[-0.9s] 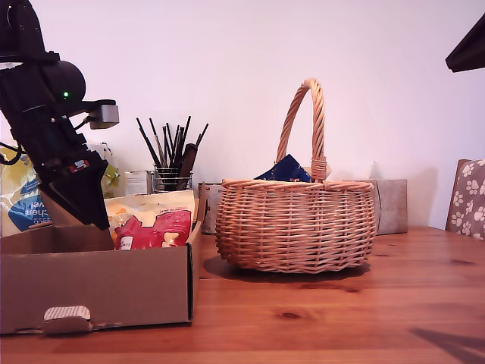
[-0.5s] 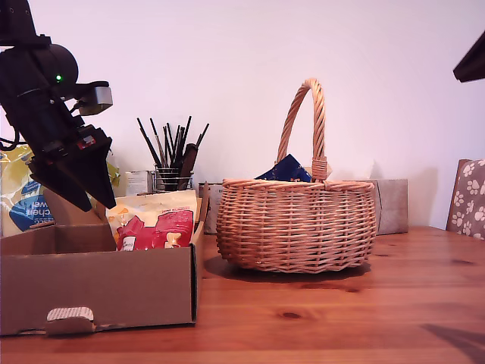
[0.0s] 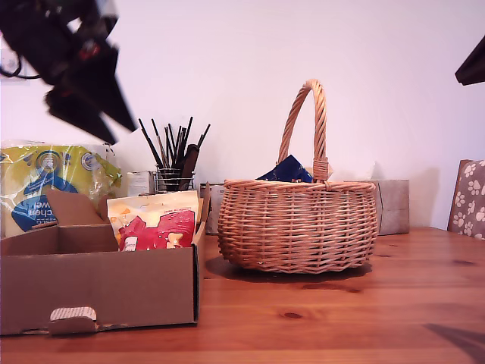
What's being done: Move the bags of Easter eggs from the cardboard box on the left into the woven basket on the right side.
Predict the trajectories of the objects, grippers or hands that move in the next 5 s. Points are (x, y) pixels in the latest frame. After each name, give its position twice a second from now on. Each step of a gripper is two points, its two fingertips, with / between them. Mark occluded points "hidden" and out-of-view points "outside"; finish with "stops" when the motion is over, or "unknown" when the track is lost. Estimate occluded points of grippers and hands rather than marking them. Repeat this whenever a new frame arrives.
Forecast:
red and cream bag of Easter eggs: (155, 231) (153, 231) (153, 231) (153, 231) (153, 231) (154, 231) (157, 234) (153, 233) (153, 148) (214, 89) (260, 100)
robot's left gripper: (118, 144)/(137, 131) (154, 165)/(166, 139) (148, 173)/(162, 143) (123, 185)/(149, 182) (121, 220)/(173, 210) (109, 261)/(167, 254) (120, 258)/(166, 255) (135, 254)/(148, 254) (135, 157)/(145, 157) (217, 87)/(224, 85) (260, 122)/(267, 121)
robot's right gripper: (459, 81)/(460, 81) (462, 82)/(463, 82) (463, 82)/(464, 82) (463, 82)/(464, 82) (463, 80)/(464, 81) (463, 80)/(464, 80) (462, 78)/(464, 79) (462, 78)/(464, 79) (463, 79)/(464, 79) (474, 35)/(475, 35) outside

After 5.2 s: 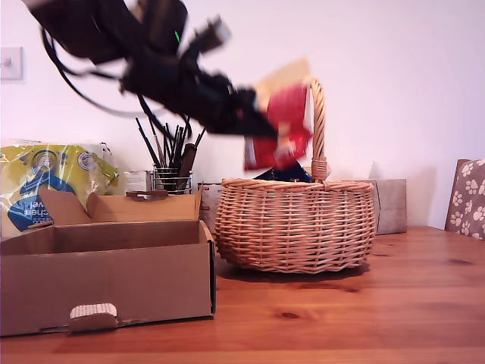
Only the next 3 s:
red and cream bag of Easter eggs: (278, 120) (287, 160) (281, 164) (276, 166) stops
robot's left gripper: (269, 136)/(276, 136) (270, 169)/(277, 169) (248, 137)/(275, 131) (220, 84)/(224, 82) (135, 50)/(136, 50) outside (38, 20)/(39, 20)

